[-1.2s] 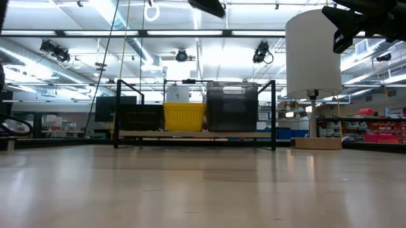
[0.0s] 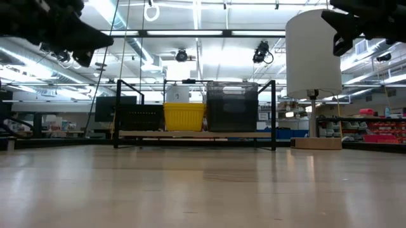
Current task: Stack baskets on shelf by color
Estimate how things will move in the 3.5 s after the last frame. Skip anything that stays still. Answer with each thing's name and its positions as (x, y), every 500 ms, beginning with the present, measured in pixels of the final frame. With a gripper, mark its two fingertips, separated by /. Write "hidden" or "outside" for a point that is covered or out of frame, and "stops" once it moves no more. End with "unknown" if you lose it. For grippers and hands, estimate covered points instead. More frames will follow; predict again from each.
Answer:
robot's left gripper: (113, 40)/(113, 39) (103, 60)/(102, 60) (104, 56)/(103, 55) stops
robot's right gripper: outside/(323, 7) (336, 37)/(327, 48) (332, 39)/(324, 50) stops

